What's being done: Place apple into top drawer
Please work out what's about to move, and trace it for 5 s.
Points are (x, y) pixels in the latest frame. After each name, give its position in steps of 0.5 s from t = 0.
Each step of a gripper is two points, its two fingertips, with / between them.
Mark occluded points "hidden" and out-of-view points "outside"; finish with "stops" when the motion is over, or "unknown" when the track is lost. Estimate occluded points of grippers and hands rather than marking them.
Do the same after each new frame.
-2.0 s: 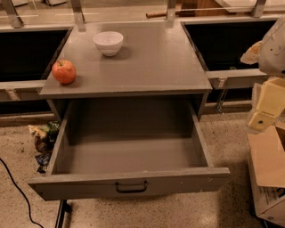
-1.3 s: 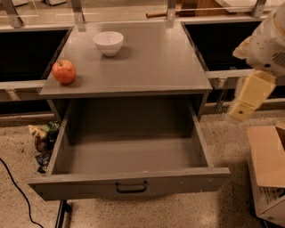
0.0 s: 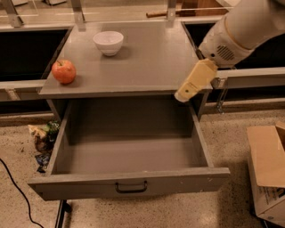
robot gripper with yellow fingers: (179, 98)/(199, 49) (150, 90)/(173, 47) (121, 81)/(146, 44) (114, 80)/(136, 45) (98, 76)/(115, 45) (85, 77)/(102, 47) (73, 79)/(89, 49) (66, 81)/(79, 52) (61, 82)/(72, 53) (54, 83)/(64, 57) (50, 85)/(60, 64)

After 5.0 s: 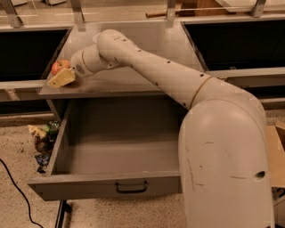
red apple: (63, 72) (65, 70) (67, 64) (67, 63) (66, 64) (57, 73) (47, 87) (52, 99) (57, 111) (67, 122) (81, 132)
robot gripper with yellow fingers: (50, 85)/(60, 64) (55, 80)/(63, 62) (58, 74)/(65, 57) (58, 74)/(64, 56) (57, 74)/(64, 56) (48, 85)/(56, 63) (38, 102)/(46, 76) (42, 113)/(51, 89) (47, 124)/(56, 101) (58, 135)/(66, 112) (73, 145)/(79, 124)

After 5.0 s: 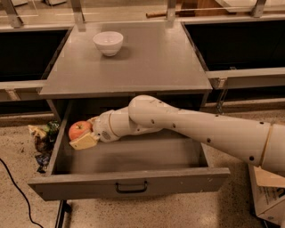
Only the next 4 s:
red apple: (81, 132) (83, 134) (88, 136) (93, 138) (96, 139) (98, 140) (100, 141) stops
robot gripper with yellow fingers: (73, 145)/(79, 124) (74, 147)/(81, 126) (81, 149)/(86, 128) (87, 150)/(90, 130) (90, 151)/(93, 132) (92, 152)/(95, 133) (94, 152)/(97, 134) stops

